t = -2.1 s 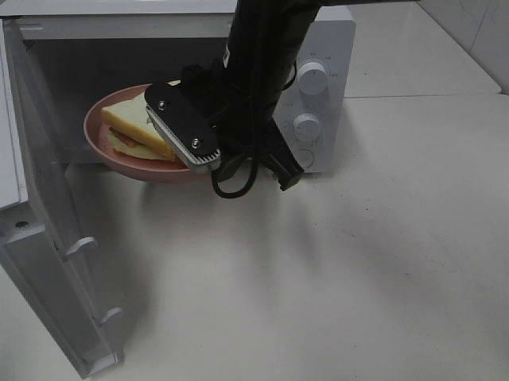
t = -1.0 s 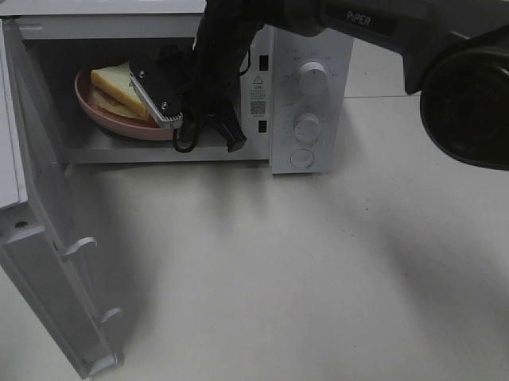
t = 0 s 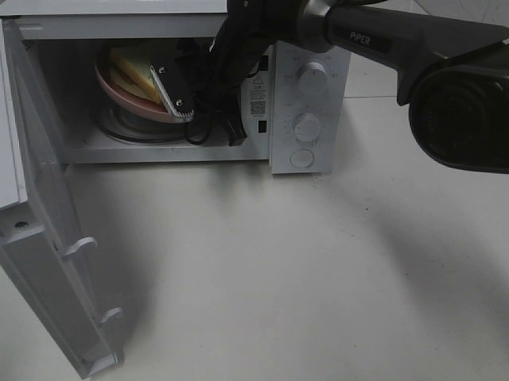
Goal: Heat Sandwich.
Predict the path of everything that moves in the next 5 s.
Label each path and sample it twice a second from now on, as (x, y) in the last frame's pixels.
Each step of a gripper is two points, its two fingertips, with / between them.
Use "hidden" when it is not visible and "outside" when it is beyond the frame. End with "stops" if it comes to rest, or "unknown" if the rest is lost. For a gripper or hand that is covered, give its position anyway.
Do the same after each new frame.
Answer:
pink plate with sandwich: (156, 80) (160, 84) (162, 86) (163, 93) (164, 95) stops
right gripper: (195, 93)/(198, 102) (195, 98)/(198, 107) (195, 100)/(197, 109) (196, 105)/(200, 116) (198, 118)/(211, 138) (200, 131)/(222, 159) (209, 138)/(237, 171) (232, 139)/(258, 173) (254, 139)/(280, 175) (309, 120)/(326, 163) (384, 69)/(398, 118)

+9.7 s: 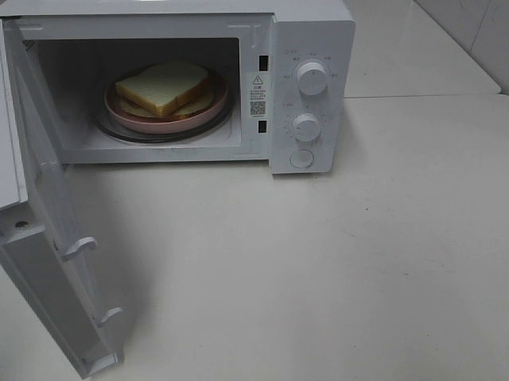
white microwave door: (43, 206) (43, 206) (43, 206) (43, 206) (43, 206) (43, 206) (43, 206) (43, 206) (52, 200) (103, 163) (138, 127)
left gripper: outside outside outside outside outside outside outside outside outside (39, 125)/(41, 133) (99, 109)/(103, 116)

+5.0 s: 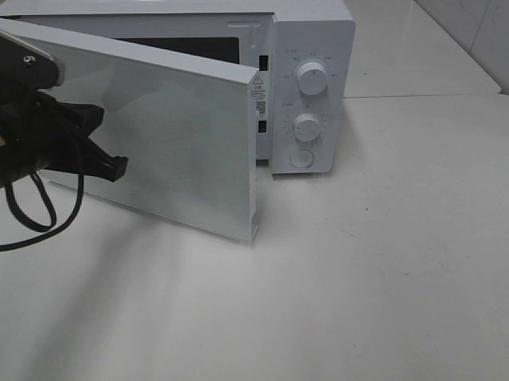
white microwave door: (138, 127) (143, 102) (143, 102) (143, 102) (143, 101) (144, 98) stops
left gripper: (99, 109)/(103, 116) (140, 102)/(145, 107) (137, 117)/(142, 123) (155, 111)/(157, 118) (164, 110)/(164, 117) (176, 109)/(178, 116) (184, 110)/(185, 117) (190, 107)/(192, 114) (192, 108)/(193, 115) (182, 102)/(184, 110) (158, 97)/(162, 103)

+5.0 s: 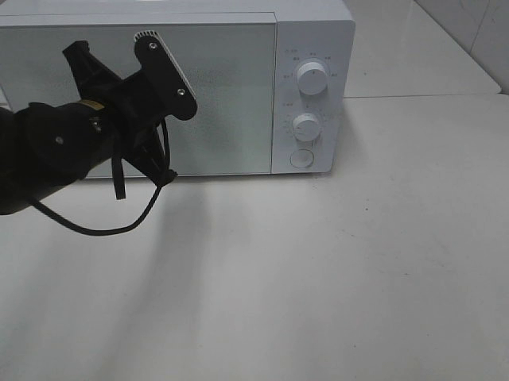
left gripper: (158, 97)/(162, 103) (180, 108)/(185, 114) (169, 112)/(173, 118) (102, 116)/(104, 123) outside outside outside outside outside outside outside

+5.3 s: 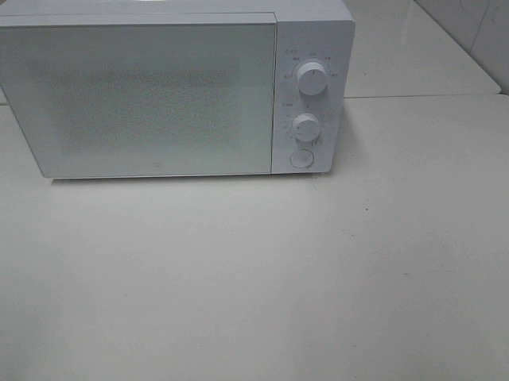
right gripper: outside outside outside outside outside outside outside outside (409, 78)/(447, 76) (342, 113)/(378, 114) (297, 128)/(334, 127)

